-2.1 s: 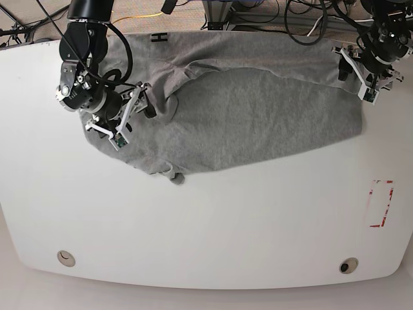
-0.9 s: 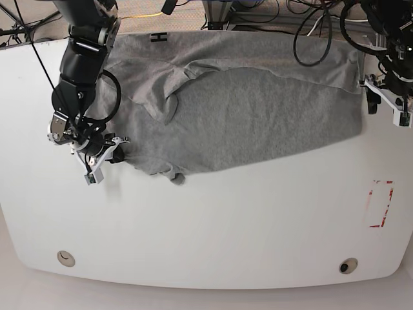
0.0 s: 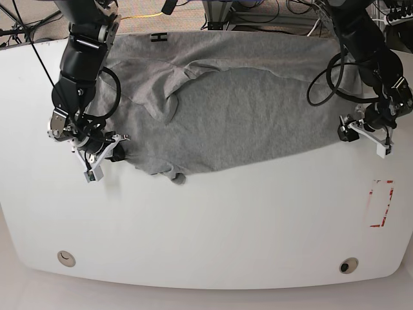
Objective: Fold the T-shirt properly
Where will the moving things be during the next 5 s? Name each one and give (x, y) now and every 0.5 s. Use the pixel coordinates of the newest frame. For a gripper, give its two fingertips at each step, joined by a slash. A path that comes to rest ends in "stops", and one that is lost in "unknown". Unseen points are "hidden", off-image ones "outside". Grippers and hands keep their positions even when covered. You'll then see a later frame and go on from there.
robot's left gripper: (366, 134)/(344, 141) (347, 147)/(347, 147) (352, 156)/(352, 156) (355, 146)/(355, 146) (361, 144)/(351, 142) (360, 149)/(347, 149) (345, 158)/(332, 158) (365, 147)/(350, 147) (355, 146)/(339, 146) (332, 151)/(328, 151) (342, 159)/(341, 159)
robot's right gripper: (121, 157)/(120, 157) (120, 156)/(119, 156) (107, 159)/(106, 159) (99, 143)/(97, 144) (115, 136)/(98, 141) (137, 157)/(116, 160) (138, 155)/(119, 157) (135, 153)/(122, 155) (131, 153)/(127, 154) (128, 152)/(127, 153) (121, 165)/(119, 166)

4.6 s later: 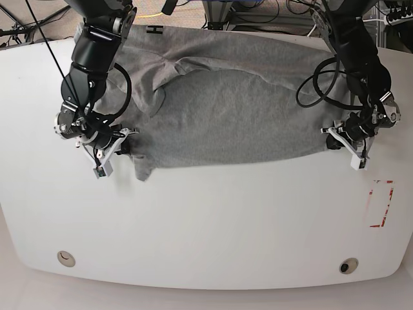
grey T-shirt: (216, 96) (220, 94) (228, 82) (237, 69) (240, 69) (239, 70) (235, 70) (230, 76) (223, 89) (216, 103) (214, 103)
robot's left gripper: (332, 150)/(331, 150) (343, 156)/(342, 155) (359, 138)/(358, 137) (369, 129)/(368, 129) (371, 126)/(370, 126) (373, 127)/(360, 123) (375, 125)/(362, 120) (362, 90)/(351, 87) (357, 109)/(345, 106) (362, 123)/(351, 120) (380, 151)/(367, 148)
robot's right gripper: (127, 153)/(126, 153) (117, 162)/(116, 163) (127, 113)/(126, 113) (139, 85)/(138, 85) (139, 73)/(131, 75) (141, 77)/(122, 80) (140, 83)/(123, 85) (140, 85)/(123, 87) (131, 106)/(112, 109) (113, 131)/(94, 134) (107, 136)/(94, 138)

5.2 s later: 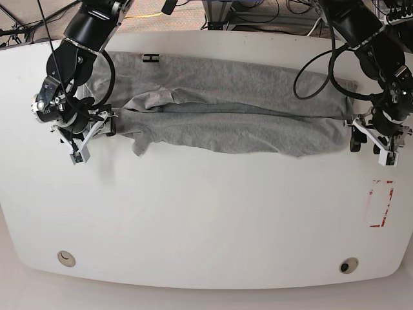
grey T-shirt: (214, 103) (214, 103) (214, 103) (214, 103) (213, 104) (210, 104) (210, 104) (210, 104) (214, 105) (211, 94) (211, 83)
robot's left gripper: (376, 157)/(356, 155) (348, 156)/(331, 155) (333, 150)/(331, 150) (341, 167)/(339, 166) (343, 165)/(341, 164) (343, 155)/(328, 153) (333, 154)/(319, 153) (326, 162)/(325, 162) (333, 165)/(332, 164) (342, 137)/(341, 137) (347, 106)/(346, 105)
robot's right gripper: (111, 135)/(90, 138) (116, 136)/(95, 139) (121, 136)/(99, 139) (119, 136)/(99, 139) (119, 128)/(99, 130) (115, 127)/(113, 127) (115, 127)/(112, 127) (111, 134)/(109, 134) (99, 136)/(97, 137) (118, 104)/(116, 105) (116, 85)/(114, 85)

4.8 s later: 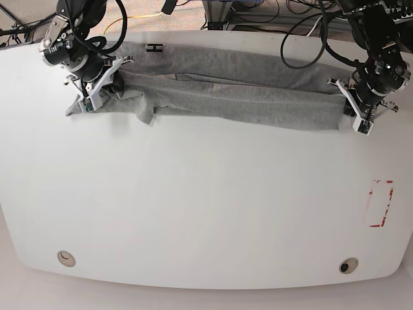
grey T-shirt: (211, 85) (210, 80) (209, 75) (209, 73) (209, 73) (209, 74) (209, 74) (201, 106) (198, 114) stops
robot's left gripper: (347, 116)/(347, 116) (354, 97)/(344, 93) (370, 126)/(351, 119) (328, 101)/(311, 92) (336, 92)/(322, 86) (336, 97)/(322, 91) (331, 94)/(327, 93) (324, 117)/(322, 116) (344, 138)/(327, 132) (353, 123)/(336, 121) (337, 130)/(321, 129)
robot's right gripper: (120, 93)/(118, 94) (122, 79)/(110, 81) (106, 83)/(83, 85) (134, 92)/(115, 97) (87, 81)/(74, 81) (91, 87)/(78, 89) (129, 75)/(122, 77) (117, 112)/(111, 113) (111, 122)/(104, 123) stops

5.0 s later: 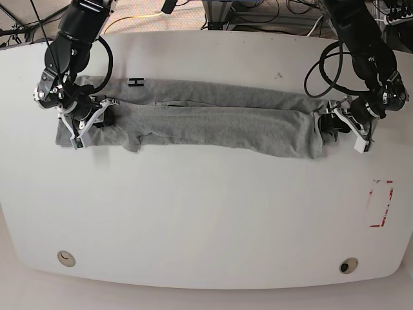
grey T-shirt: (196, 116) (193, 118) (187, 120) (173, 118) (165, 116) (165, 116) (166, 116) (166, 116) (168, 116) (169, 116) (157, 119)
robot's left gripper: (337, 130)/(321, 129) (327, 126)/(326, 126) (291, 137)/(289, 136) (224, 135)/(223, 134) (209, 141)/(199, 128) (203, 158)/(185, 135) (250, 134)/(237, 121) (256, 126)/(243, 114) (261, 142)/(247, 129) (270, 129)/(261, 123) (253, 130)/(248, 128)
robot's right gripper: (111, 122)/(104, 123) (114, 122)/(107, 123) (116, 122)/(109, 123) (116, 122)/(109, 123) (116, 122)/(110, 123) (119, 124)/(112, 125) (132, 136)/(108, 140) (61, 131)/(44, 124) (95, 121)/(78, 116) (106, 117)/(97, 114) (86, 122)/(83, 122)

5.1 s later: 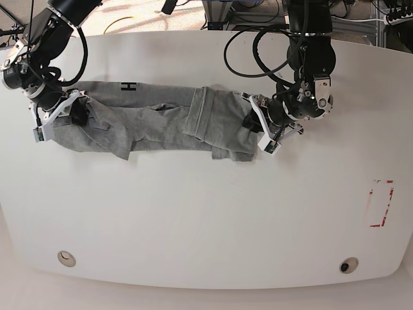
grey T-shirt: (154, 119) (178, 121) (197, 120) (210, 118) (229, 116) (239, 117) (243, 116) (248, 116) (247, 116) (243, 117) (239, 121)
robot's left gripper: (251, 130)/(247, 127) (249, 126)/(244, 123) (237, 121)/(233, 119) (238, 120)/(230, 115) (312, 132)/(299, 130) (365, 125)/(352, 125) (371, 111)/(358, 111) (335, 126)/(321, 119) (290, 127)/(277, 118) (290, 129)/(278, 121) (292, 153)/(281, 144)
robot's right gripper: (83, 125)/(80, 125) (138, 128)/(135, 130) (206, 133)/(203, 135) (227, 119)/(201, 135) (225, 114)/(203, 132) (256, 83)/(239, 102) (301, 117)/(284, 133) (264, 141)/(246, 158) (216, 131)/(208, 137) (198, 136)/(190, 141) (193, 116)/(186, 122)

